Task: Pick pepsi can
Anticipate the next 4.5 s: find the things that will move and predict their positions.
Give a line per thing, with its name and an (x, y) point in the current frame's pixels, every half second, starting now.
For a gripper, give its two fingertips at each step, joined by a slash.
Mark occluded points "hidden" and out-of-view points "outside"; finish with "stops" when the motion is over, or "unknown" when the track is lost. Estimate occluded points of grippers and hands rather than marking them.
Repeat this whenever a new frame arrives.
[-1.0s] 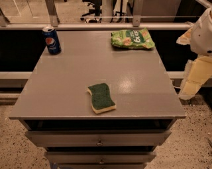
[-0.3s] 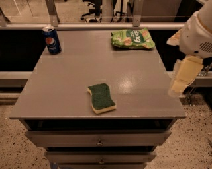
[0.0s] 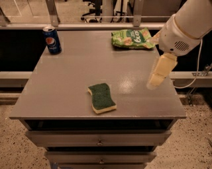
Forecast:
robot gripper: (151, 87)/(148, 41) (112, 71)/(119, 38) (101, 68)/(111, 35) (91, 63)/(104, 33) (75, 55)/(92, 30) (58, 51)/(76, 30) (47, 50)/(64, 31) (42, 50)/(57, 32) (40, 52)/(53, 34) (38, 50)/(48, 36)

